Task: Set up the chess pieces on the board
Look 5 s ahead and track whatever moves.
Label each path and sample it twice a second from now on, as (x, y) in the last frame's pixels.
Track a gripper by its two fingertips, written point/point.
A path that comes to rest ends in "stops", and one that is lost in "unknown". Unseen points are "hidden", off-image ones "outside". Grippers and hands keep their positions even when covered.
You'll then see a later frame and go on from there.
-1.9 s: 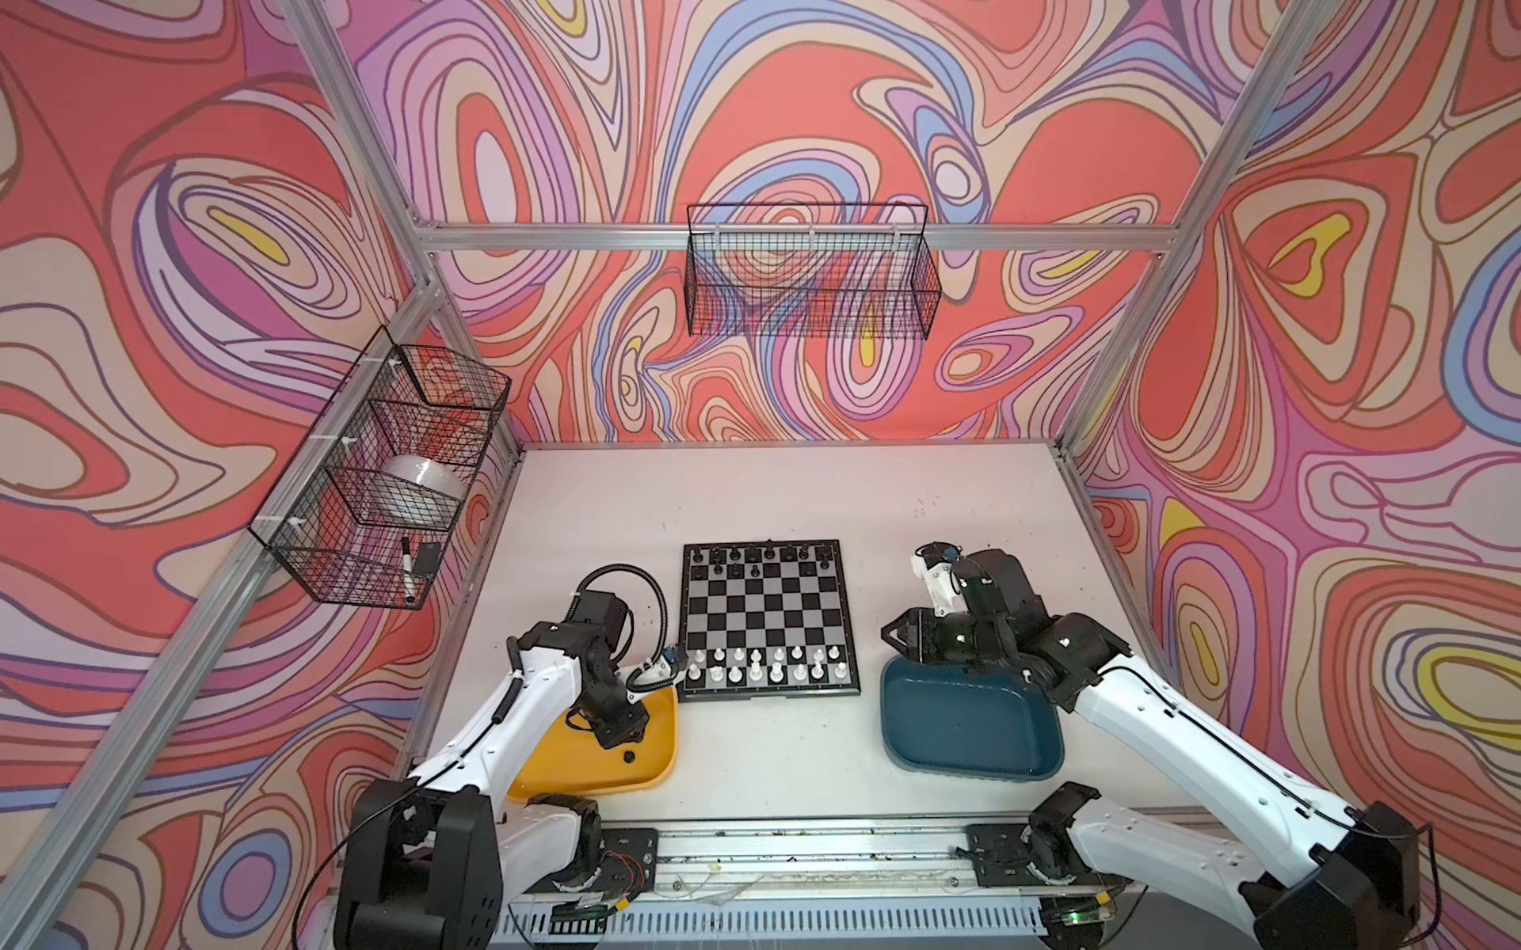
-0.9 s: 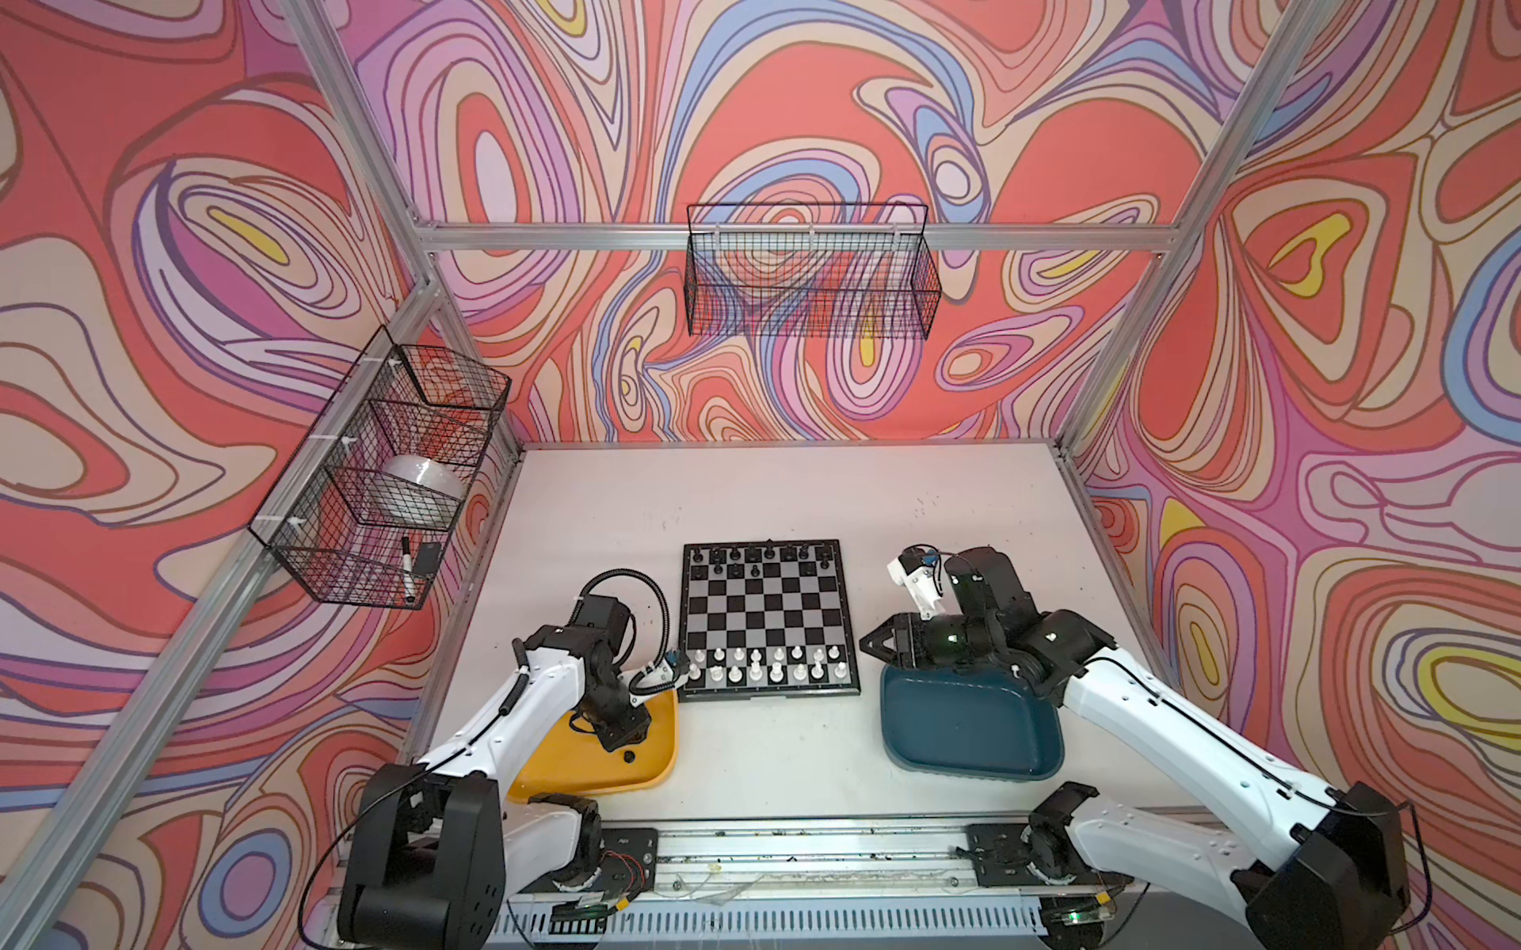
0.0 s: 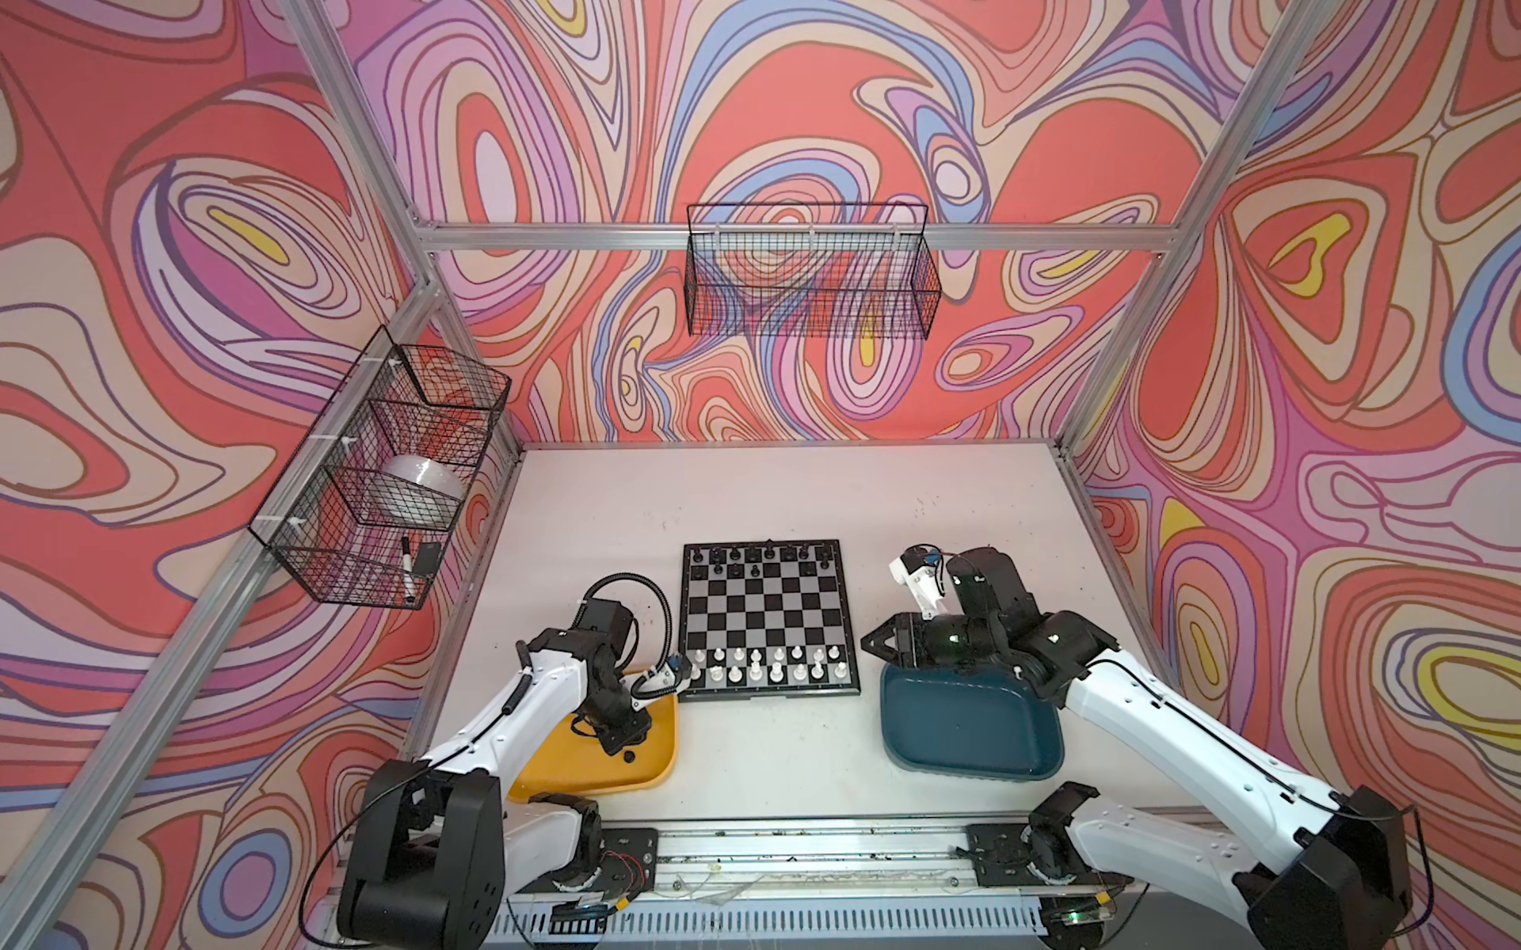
robot's left gripper: (634, 729)/(641, 741) (635, 733)/(638, 739) (630, 718)/(633, 723) (635, 649)/(637, 653) (722, 571)/(724, 575) (780, 558)/(781, 562) (789, 559)/(791, 563) stops
robot's right gripper: (862, 644)/(873, 644) (864, 643)/(874, 643) (864, 644)/(874, 644) (864, 644)/(874, 644) (871, 653)/(881, 654) (883, 657)/(895, 658) (892, 659)/(904, 660) (900, 665)/(912, 667) stops

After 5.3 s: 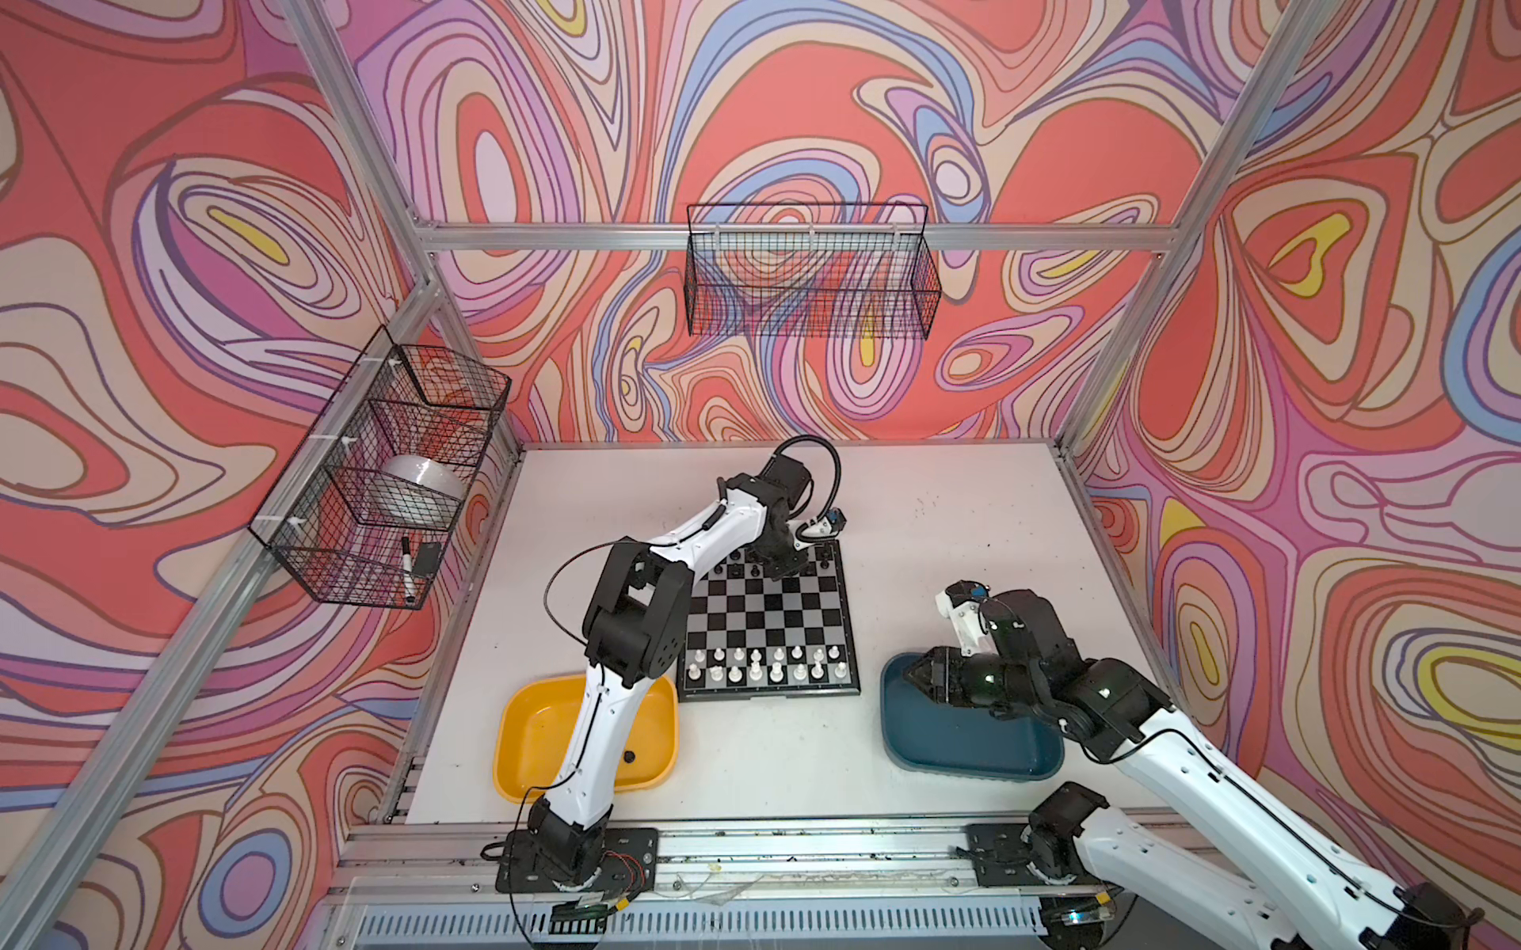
robot's left gripper: (790, 563)/(795, 574) (788, 561)/(795, 577) (787, 554)/(795, 572) (779, 556)/(788, 577) (723, 566)/(735, 596) (645, 645)/(661, 674) (635, 665)/(650, 692) (623, 686)/(639, 713) (620, 715)/(634, 739) (616, 730)/(631, 753) (620, 736)/(632, 757)
robot's right gripper: (903, 673)/(915, 674) (905, 674)/(917, 675) (906, 674)/(918, 676) (906, 674)/(918, 676) (885, 666)/(896, 666) (861, 640)/(872, 640) (836, 620)/(848, 620) (826, 553)/(840, 554) (836, 604)/(848, 605) (819, 620)/(828, 621) (799, 636)/(807, 637)

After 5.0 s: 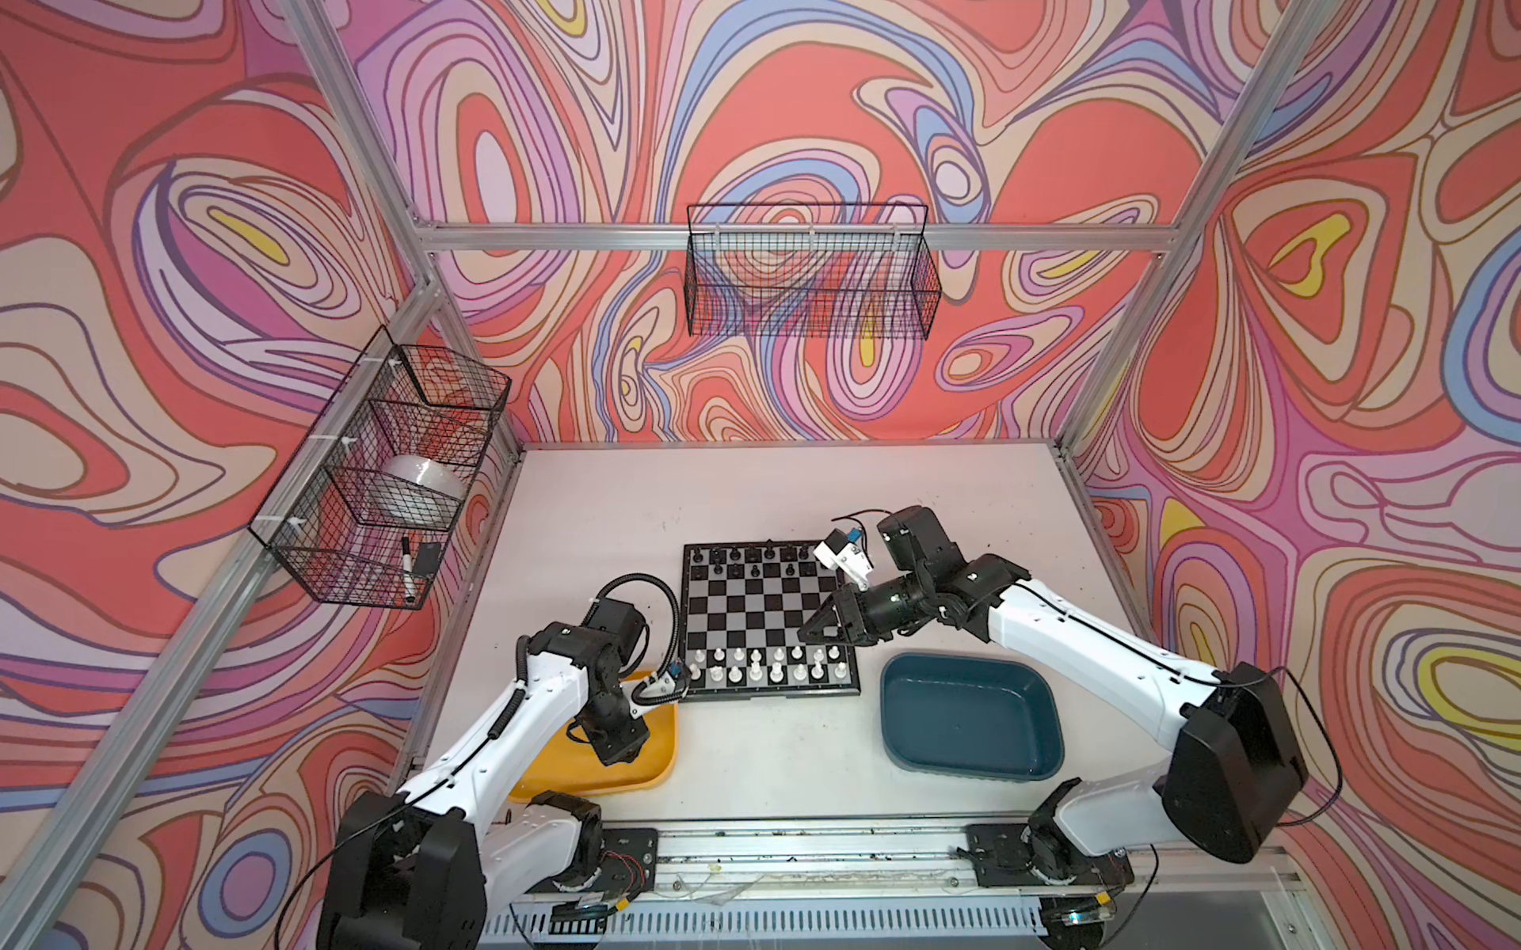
robot's left gripper: (620, 736)/(632, 757) (623, 740)/(633, 761) (625, 743)/(633, 761) (625, 745)/(632, 762) (624, 746)/(630, 760) (625, 749)/(628, 756) (626, 750)/(627, 755) (624, 738)/(626, 741) (628, 705)/(629, 709) (635, 669)/(637, 672) (657, 621)/(660, 625)

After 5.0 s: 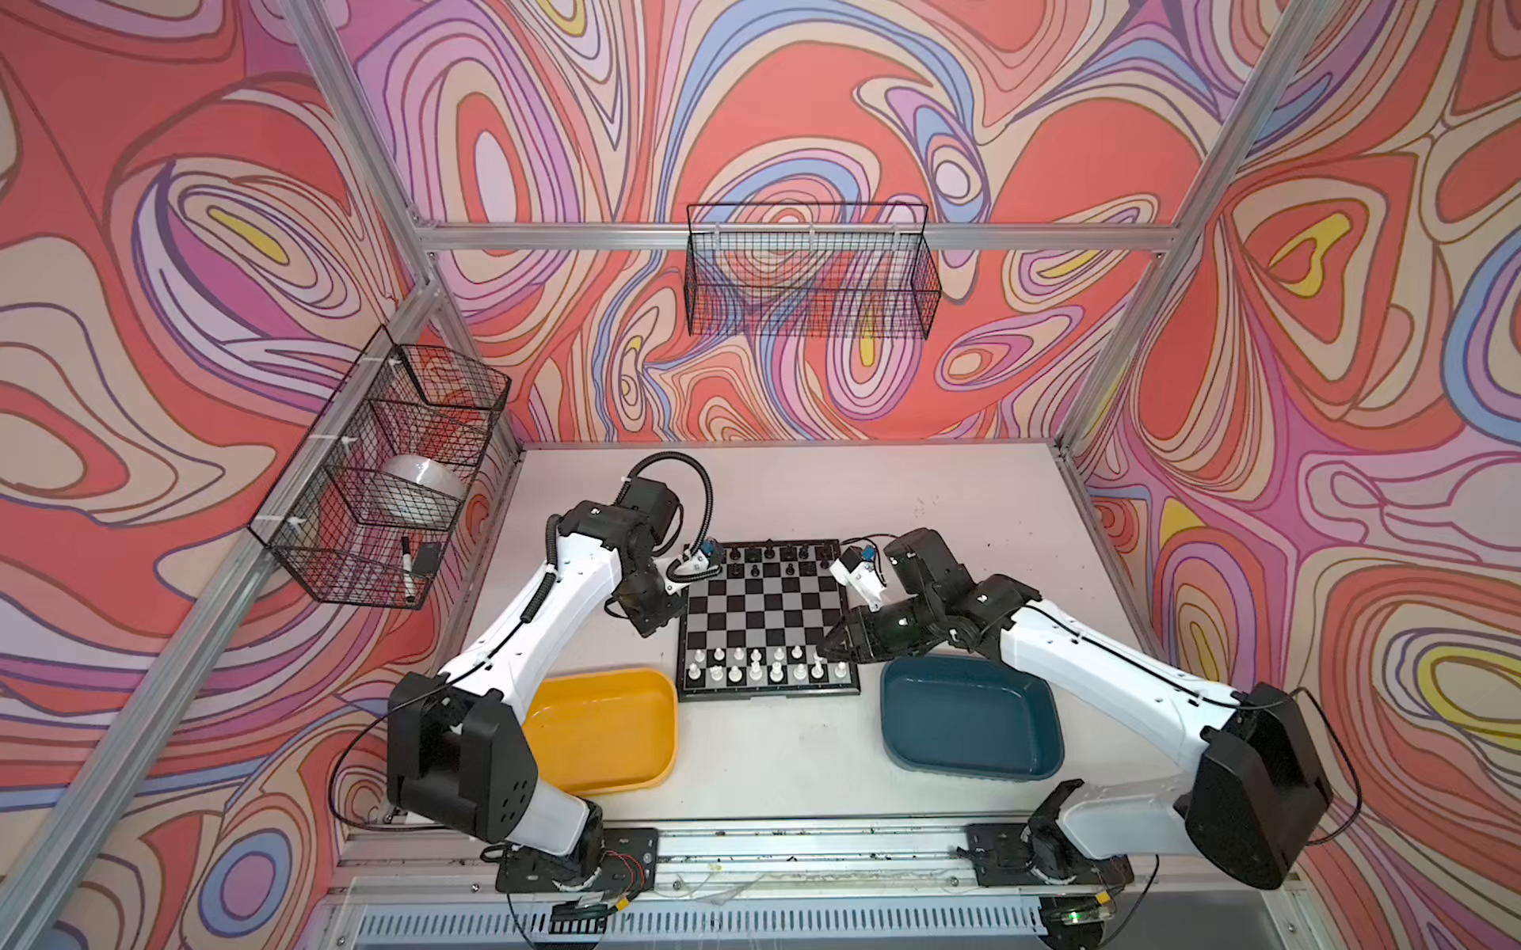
robot's left gripper: (661, 617)/(664, 621) (733, 563)/(735, 567) (764, 559)/(766, 563) (777, 560)/(780, 564) (776, 563)/(778, 566) (775, 563)/(778, 567) (774, 565)/(777, 570) (774, 556)/(780, 567) (770, 548)/(779, 561) (753, 529)/(768, 554) (706, 545)/(734, 577)
robot's right gripper: (818, 652)/(828, 651) (831, 650)/(842, 650) (843, 645)/(855, 646) (851, 642)/(863, 644) (854, 650)/(867, 652) (854, 651)/(867, 652) (854, 650)/(866, 651) (854, 650)/(866, 651) (855, 643)/(875, 645) (878, 589)/(913, 594) (926, 538)/(967, 548)

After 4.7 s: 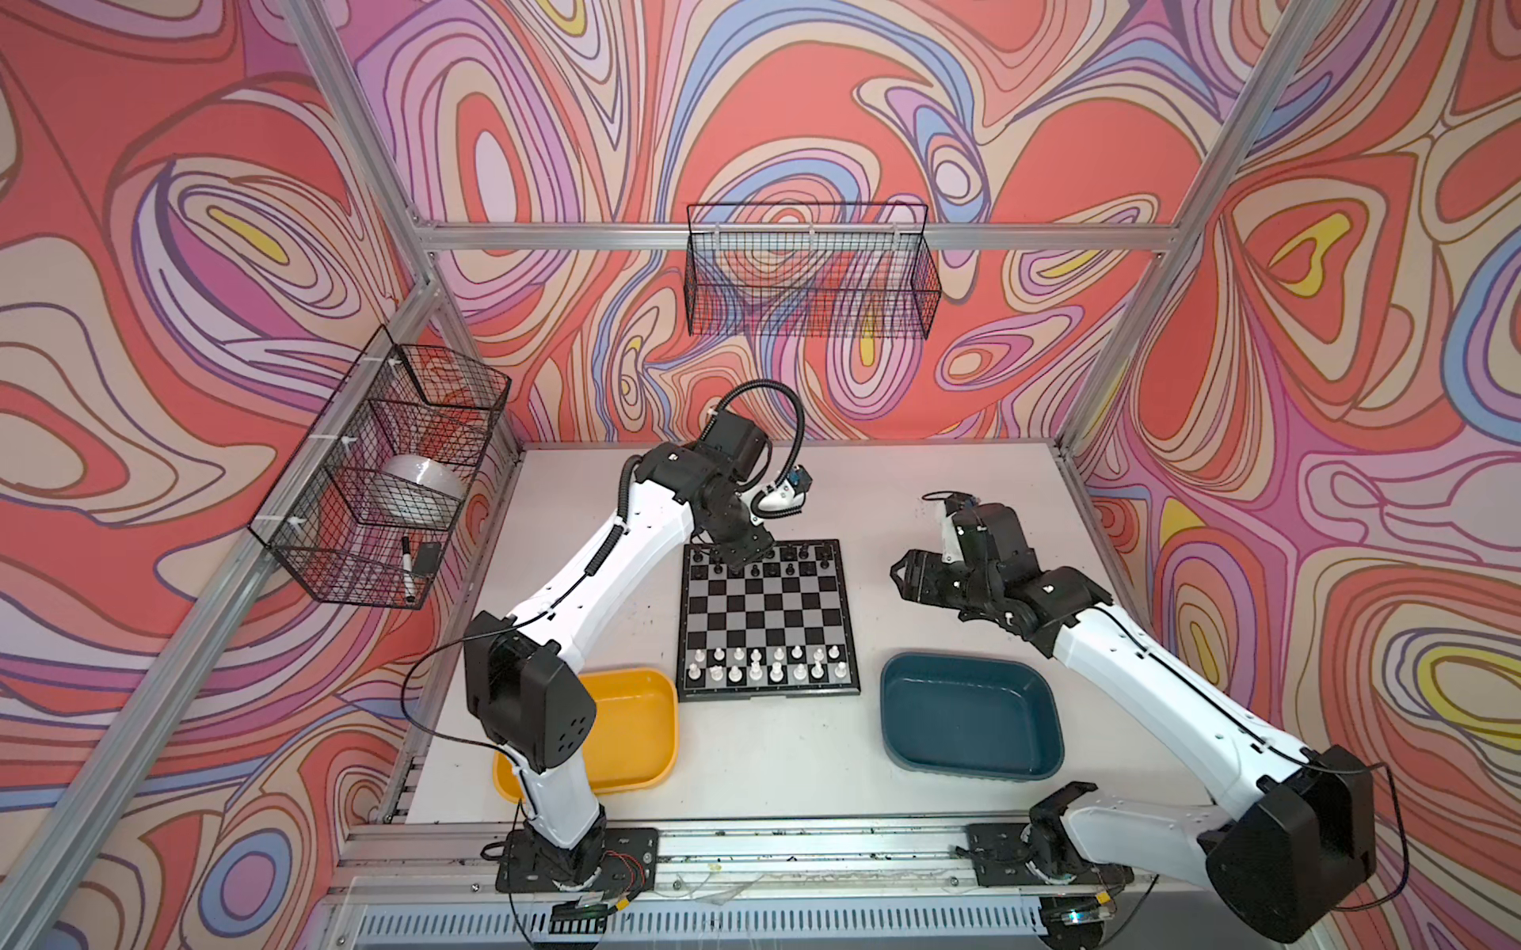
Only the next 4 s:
robot's left gripper: (743, 527)/(762, 558) (671, 548)/(705, 571) (588, 581)/(644, 580) (573, 592)/(630, 590) (583, 586)/(637, 585) stops
robot's right gripper: (892, 571)/(930, 577) (941, 524)/(986, 536) (993, 542)/(1048, 559) (984, 559)/(1037, 573) (973, 553)/(1025, 563) stops

